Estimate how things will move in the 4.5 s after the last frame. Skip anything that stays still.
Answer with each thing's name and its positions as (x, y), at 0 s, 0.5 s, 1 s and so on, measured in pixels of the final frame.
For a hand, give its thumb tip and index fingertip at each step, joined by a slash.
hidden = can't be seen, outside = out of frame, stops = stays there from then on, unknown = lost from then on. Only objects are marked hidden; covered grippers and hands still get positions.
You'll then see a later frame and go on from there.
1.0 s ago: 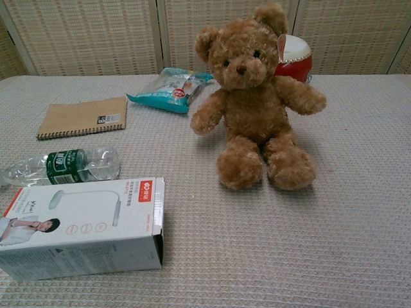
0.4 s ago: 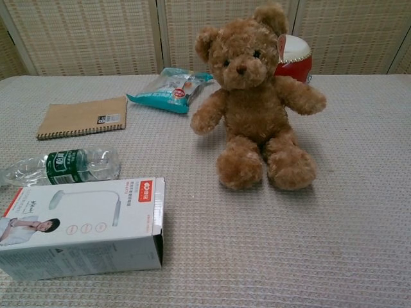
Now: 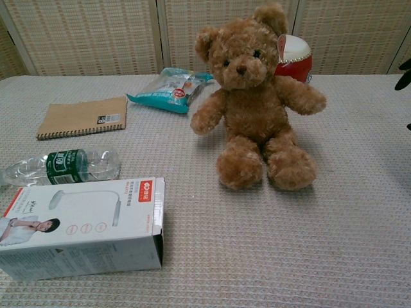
five-fingered robot hand: (408, 126)/(396, 89) (332, 128)/(320, 94) (317, 119)/(308, 87) (313, 112)/(307, 86) (315, 110)/(312, 88) (317, 106)/(317, 86) (316, 99)/(317, 82) (313, 99)/(314, 82) (315, 107)/(316, 90) (357, 127)/(356, 87)

